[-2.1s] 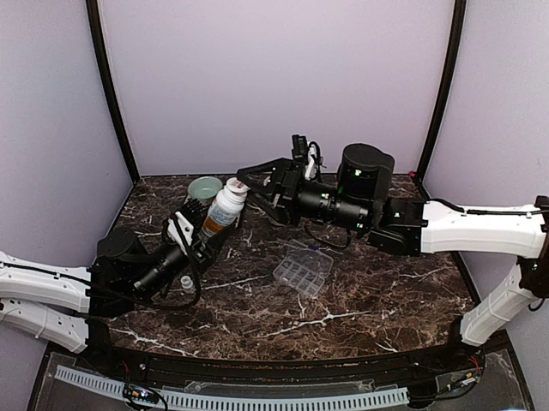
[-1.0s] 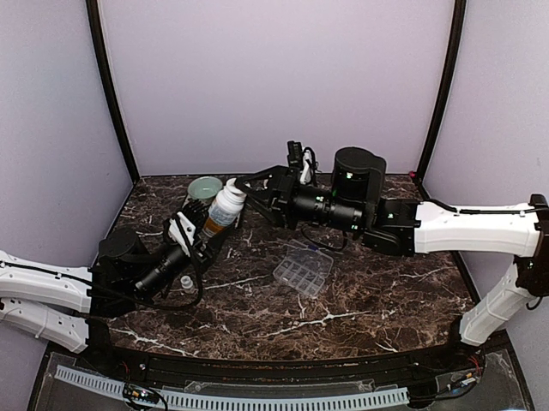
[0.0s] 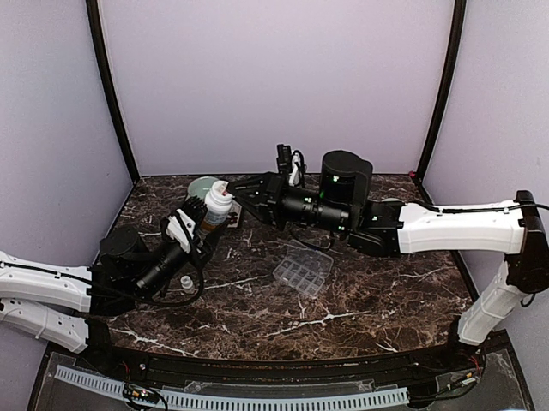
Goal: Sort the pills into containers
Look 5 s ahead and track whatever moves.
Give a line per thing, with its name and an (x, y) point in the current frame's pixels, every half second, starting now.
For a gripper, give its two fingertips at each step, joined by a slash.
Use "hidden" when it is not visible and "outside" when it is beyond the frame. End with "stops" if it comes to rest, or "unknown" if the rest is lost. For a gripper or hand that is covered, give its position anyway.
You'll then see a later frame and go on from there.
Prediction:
white pill bottle with orange label: (216, 207) (216, 213) (216, 218) (218, 219) (220, 218) (217, 215) (215, 215) (209, 215) (205, 215) (205, 216) (212, 222)
robot's left gripper: (209, 205)/(228, 221) (210, 209)/(228, 225) (213, 212)/(230, 229) (216, 212)/(234, 230) (218, 212)/(235, 230) (215, 209)/(232, 227) (208, 207)/(227, 223) (202, 205)/(221, 221) (199, 204)/(219, 220) (200, 206)/(220, 221) (206, 212)/(225, 228)
robot's right gripper: (227, 191)/(230, 197) (225, 198)/(228, 203) (225, 204)/(230, 210) (225, 215)/(235, 226) (228, 211)/(237, 223) (224, 206)/(233, 218) (222, 207)/(229, 217) (214, 211)/(217, 216) (212, 210)/(215, 215) (213, 210)/(216, 214) (219, 206)/(226, 218)

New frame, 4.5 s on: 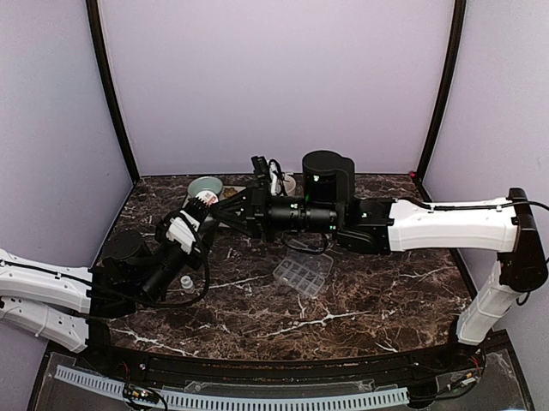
white pill bottle with orange label: (205, 216) (212, 221) (219, 227) (225, 224) (231, 222) (232, 219) (230, 216) (226, 213) (222, 209) (219, 208) (218, 211)
robot's left gripper: (200, 206)/(220, 221) (206, 212)/(225, 228) (216, 217)/(234, 235) (224, 222)/(241, 241) (225, 211)/(243, 228) (224, 204)/(243, 221) (223, 204)/(242, 220) (219, 201)/(239, 216) (216, 197)/(235, 214) (212, 197)/(231, 212) (211, 200)/(230, 216)
robot's right gripper: (213, 210)/(216, 214) (218, 207)/(225, 219) (222, 200)/(229, 213) (227, 205)/(236, 217) (237, 196)/(247, 209) (240, 201)/(250, 212) (233, 203)/(246, 216) (233, 202)/(241, 212) (229, 199)/(235, 208) (221, 202)/(223, 205) (222, 205)/(224, 209)

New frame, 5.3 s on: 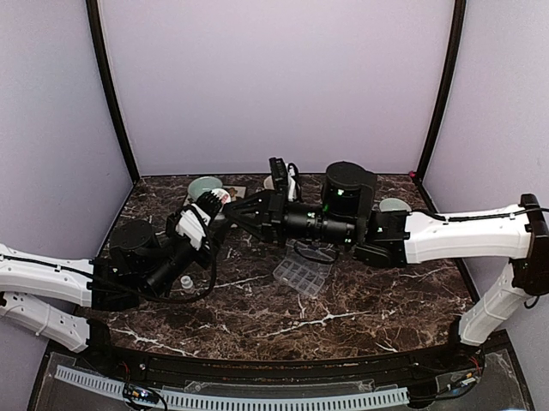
white pill bottle with orange label: (217, 213) (225, 217) (228, 210) (233, 213) (236, 220) (237, 222) (237, 221) (237, 219) stops
robot's left gripper: (214, 203)/(233, 220) (224, 210)/(242, 228) (225, 201)/(244, 218) (231, 207)/(249, 225) (237, 217)/(252, 237) (238, 220)/(252, 240) (235, 215)/(250, 234) (234, 210)/(250, 228) (234, 207)/(250, 225) (227, 203)/(245, 220) (230, 207)/(247, 224)
robot's right gripper: (226, 208)/(229, 214) (241, 207)/(249, 219) (247, 219)/(260, 230) (262, 212)/(279, 219) (252, 206)/(272, 211) (246, 216)/(268, 218) (242, 216)/(261, 220) (243, 207)/(258, 215) (239, 205)/(251, 212) (233, 203)/(244, 209) (221, 227)/(226, 229)

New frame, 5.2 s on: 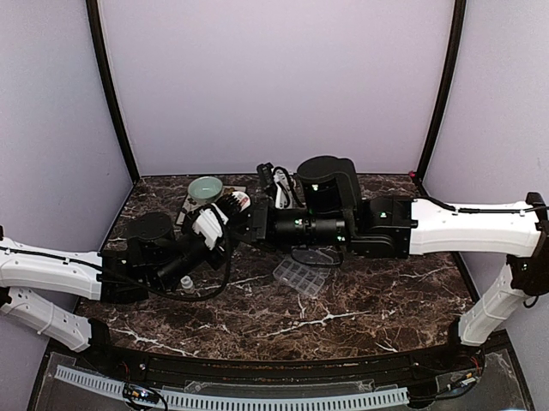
robot's right gripper: (223, 226)/(230, 230) (244, 223)/(258, 230) (249, 211)/(262, 219) (239, 200)/(252, 209) (235, 202)/(248, 211) (231, 213)/(240, 220) (234, 224)/(247, 232) (248, 210)/(261, 220) (244, 202)/(257, 212) (236, 202)/(250, 211) (237, 207)/(246, 213)

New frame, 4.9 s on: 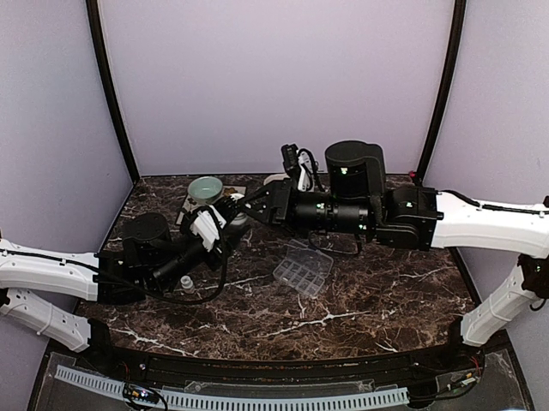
white pill bottle with orange label: (235, 218) (232, 216) (232, 218) (232, 220) (236, 227) (242, 228) (247, 224) (255, 221) (262, 226) (265, 235) (267, 239)
robot's left gripper: (232, 208)/(248, 227) (230, 208)/(246, 226) (229, 209)/(245, 228) (228, 211)/(244, 230) (232, 217)/(247, 236) (238, 217)/(253, 236) (242, 215)/(257, 235) (250, 214)/(265, 235) (262, 227)/(273, 249) (267, 238)/(276, 259) (271, 244)/(278, 265)
robot's right gripper: (237, 206)/(247, 213) (237, 208)/(243, 212) (237, 211)/(242, 214) (239, 214)/(242, 217) (245, 220)/(248, 223) (250, 215)/(258, 225) (259, 219)/(271, 228) (266, 237)/(286, 235) (274, 247)/(299, 232) (265, 252)/(290, 232) (256, 250)/(281, 229)

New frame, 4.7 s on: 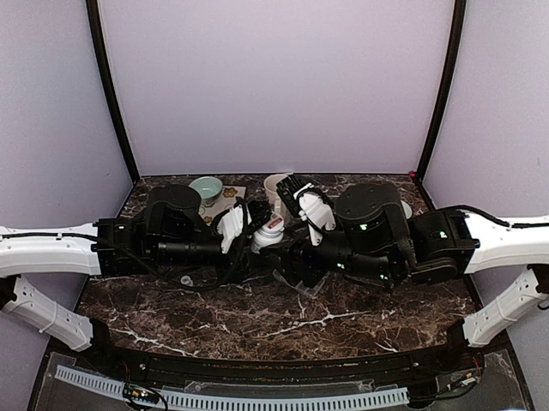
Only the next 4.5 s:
white pill bottle with orange label: (266, 238) (268, 239) (269, 240) (270, 239) (268, 240) (269, 241) (291, 229) hidden hidden (353, 235)
robot's left gripper: (268, 240)/(276, 261) (272, 243)/(279, 265) (274, 246)/(280, 268) (274, 247)/(280, 268) (270, 241)/(279, 267) (266, 231)/(280, 264) (238, 232)/(260, 262) (196, 229)/(227, 246) (182, 233)/(213, 243) (171, 240)/(201, 245)
robot's right gripper: (261, 252)/(286, 231) (255, 251)/(280, 229) (255, 244)/(275, 227) (256, 243)/(273, 229) (255, 244)/(272, 230) (256, 243)/(273, 230) (279, 223)/(299, 215) (322, 217)/(341, 213) (344, 225)/(362, 223) (348, 224)/(365, 224)

